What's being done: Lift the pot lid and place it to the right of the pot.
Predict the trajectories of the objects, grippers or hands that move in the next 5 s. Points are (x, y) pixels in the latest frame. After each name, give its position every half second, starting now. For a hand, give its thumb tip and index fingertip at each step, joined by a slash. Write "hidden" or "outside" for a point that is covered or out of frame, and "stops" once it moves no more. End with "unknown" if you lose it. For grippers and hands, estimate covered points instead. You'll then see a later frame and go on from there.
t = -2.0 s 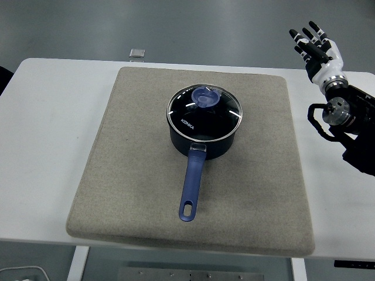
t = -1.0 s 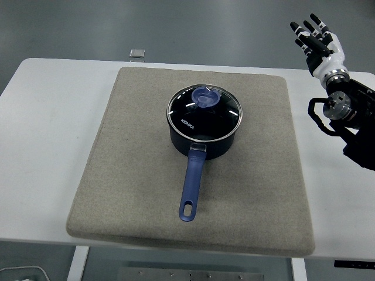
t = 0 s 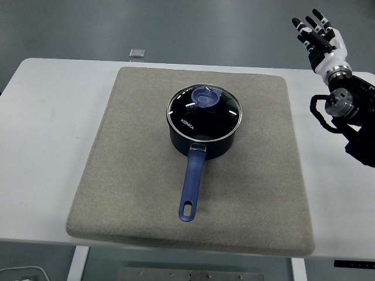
white and black robot hand: (301, 31)/(293, 19) (301, 31)/(293, 20) (292, 32)/(284, 23) (274, 13)/(275, 1) (233, 27)/(217, 0) (212, 68)/(177, 30) (209, 89)/(169, 56) (217, 102)/(176, 75) (223, 109)/(176, 88) (228, 110)/(179, 92) (228, 106)/(181, 87)

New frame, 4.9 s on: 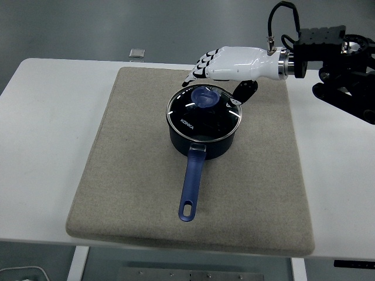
white and black robot hand: (229, 105)/(183, 86) (224, 109)/(176, 92) (223, 108)/(175, 91) (224, 109)/(177, 90) (222, 109)/(175, 91) (219, 110)/(173, 94) (218, 111)/(177, 99) (213, 113)/(185, 105) (211, 108)/(188, 104) (208, 108)/(187, 104) (208, 112)/(171, 102)

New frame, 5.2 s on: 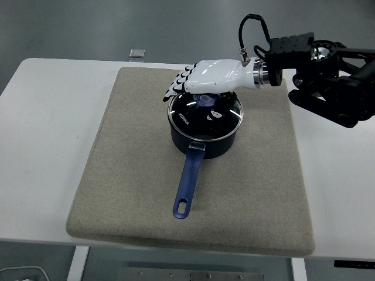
white and black robot hand: (209, 115)/(163, 101) (215, 110)/(169, 98) (221, 106)/(174, 95) (224, 107)/(178, 95) (226, 103)/(180, 91) (225, 106)/(179, 93) (227, 105)/(182, 93) (225, 104)/(181, 92) (223, 105)/(186, 95) (223, 106)/(190, 98) (222, 103)/(189, 96)

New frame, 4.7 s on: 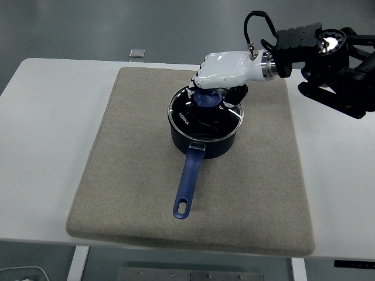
glass lid with blue knob: (206, 113) (205, 107) (213, 81) (231, 62) (253, 65) (266, 83) (278, 100) (278, 111) (272, 115) (268, 114) (268, 114)
white and black robot hand: (223, 105)/(190, 98) (222, 101)/(189, 94) (227, 77)/(199, 70) (243, 60)/(218, 50) (263, 63)/(241, 52) (276, 82)/(256, 71) (287, 98)/(267, 88) (287, 110)/(269, 100) (281, 113)/(262, 100) (276, 113)/(255, 93) (282, 105)/(257, 77)

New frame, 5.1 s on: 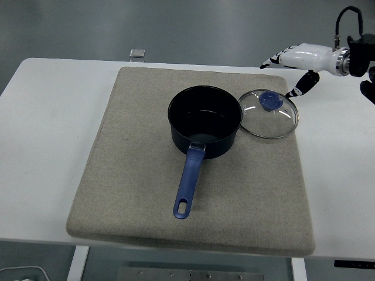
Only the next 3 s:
white and black robot hand: (286, 96)/(261, 68) (239, 42)/(216, 1) outside (255, 7)/(248, 2) (268, 19)/(258, 11) (273, 19)/(263, 8) (273, 19)/(264, 6)

